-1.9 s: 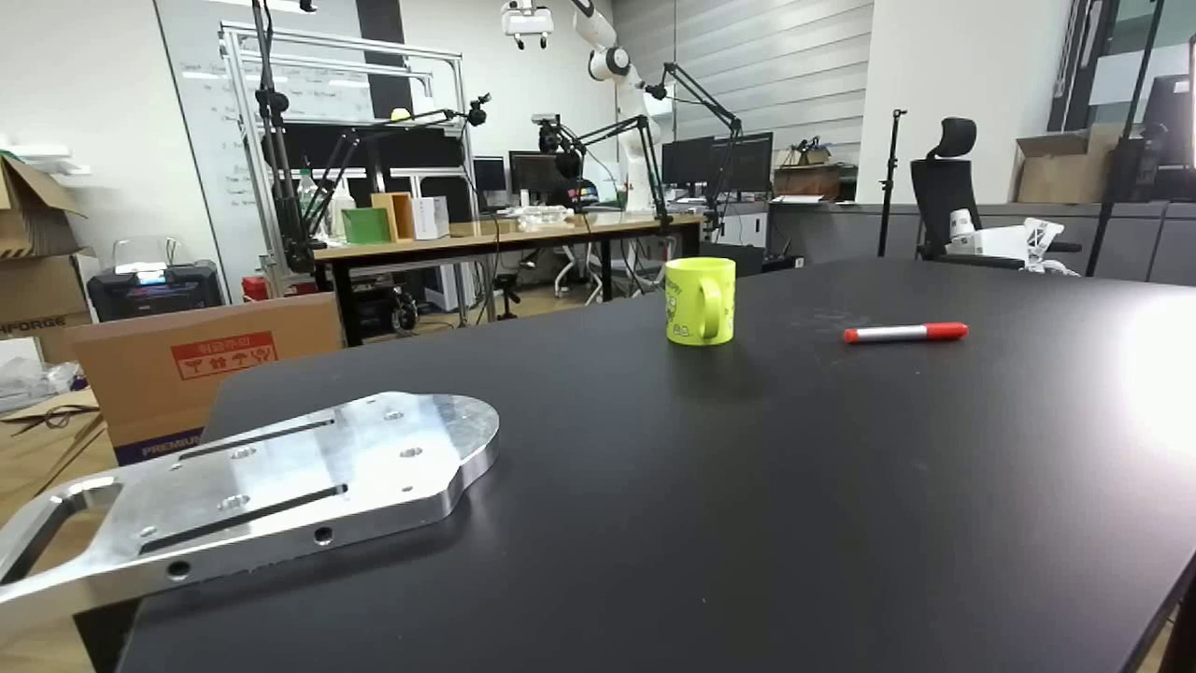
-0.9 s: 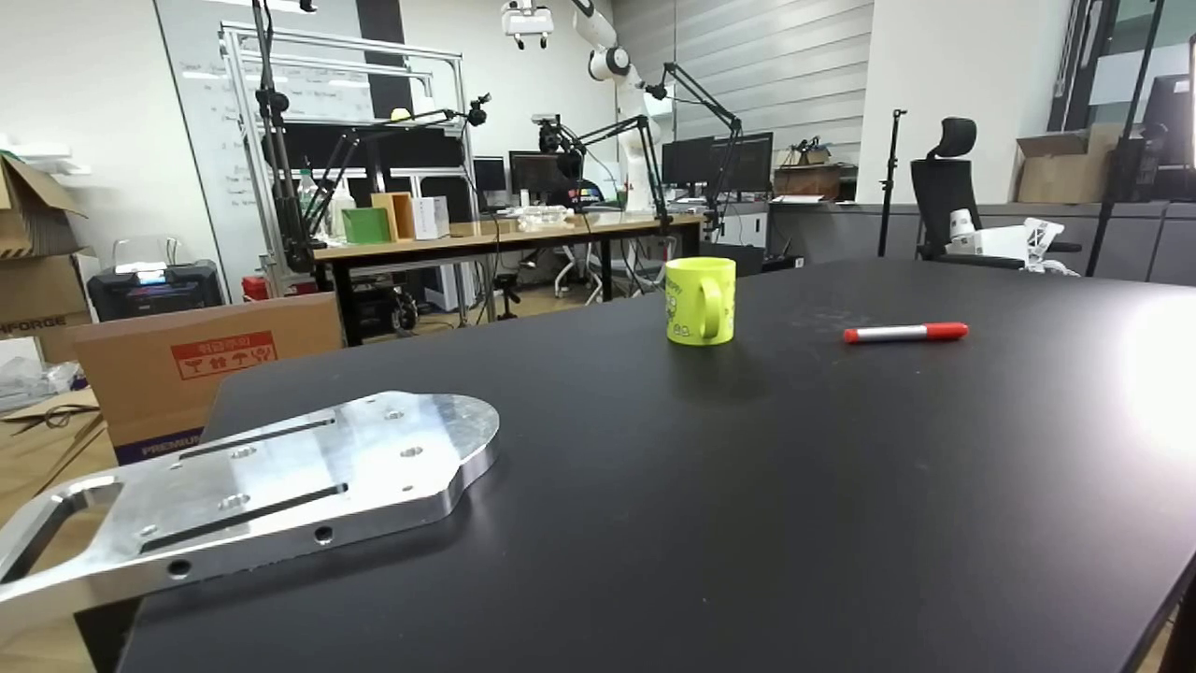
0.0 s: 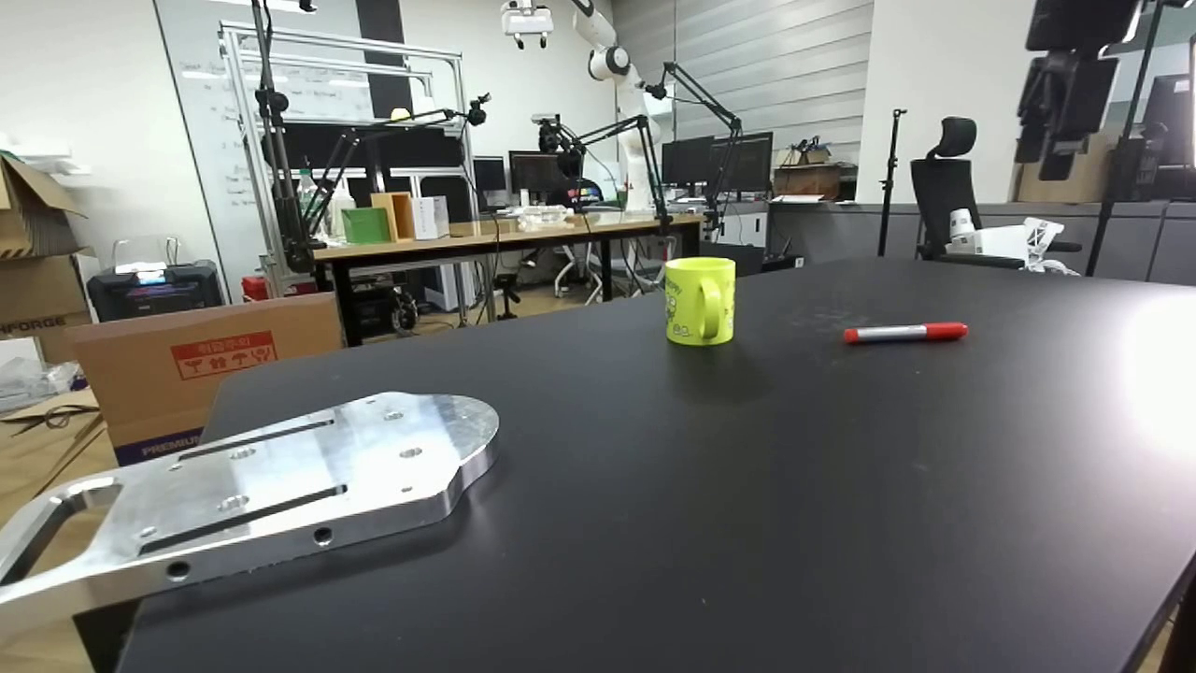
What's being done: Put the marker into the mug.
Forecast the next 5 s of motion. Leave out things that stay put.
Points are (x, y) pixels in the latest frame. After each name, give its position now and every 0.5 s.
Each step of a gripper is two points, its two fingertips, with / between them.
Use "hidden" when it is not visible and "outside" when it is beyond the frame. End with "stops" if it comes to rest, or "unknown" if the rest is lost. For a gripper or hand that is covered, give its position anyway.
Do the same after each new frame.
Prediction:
red-capped marker: (904, 333) (904, 333) (904, 333) (904, 333) (904, 333) (904, 333) (905, 332) (900, 327) (849, 276) (776, 185) (725, 123)
gripper: (1027, 160)/(1052, 177) (893, 187)/(937, 193) (878, 195)/(925, 200) (858, 220)/(897, 234) (846, 273)/(883, 290) (836, 309)/(872, 327) (836, 329)/(857, 340) (843, 332)/(849, 335) (799, 284)/(804, 288) (731, 161)/(733, 165) (687, 66)/(689, 69)

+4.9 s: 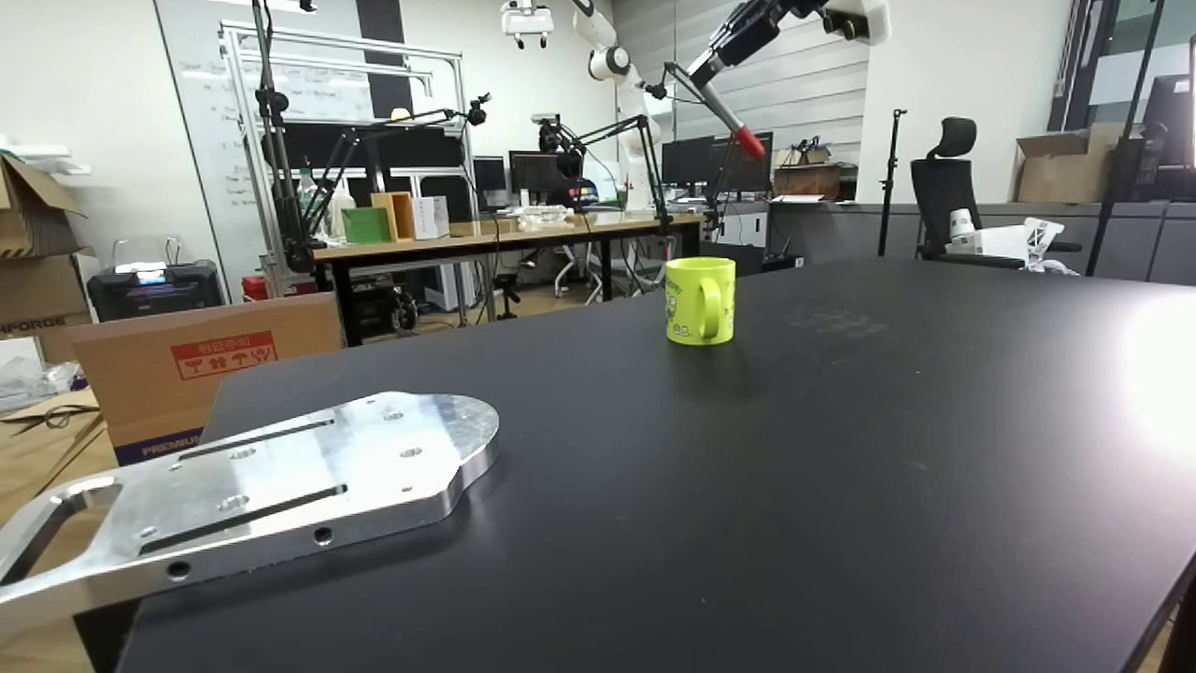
red-capped marker: (729, 118) (717, 138) (729, 183) (730, 204) (720, 207) (716, 207) (714, 217) (710, 237) (706, 259) (702, 282) (702, 286)
gripper: (693, 82)/(695, 85) (686, 93)/(693, 95) (711, 139)/(724, 142) (723, 168)/(738, 173) (713, 167)/(727, 173) (709, 168)/(724, 174) (708, 176)/(723, 181) (697, 198)/(711, 204) (697, 211)/(710, 217) (696, 216)/(714, 225) (674, 175)/(721, 199)

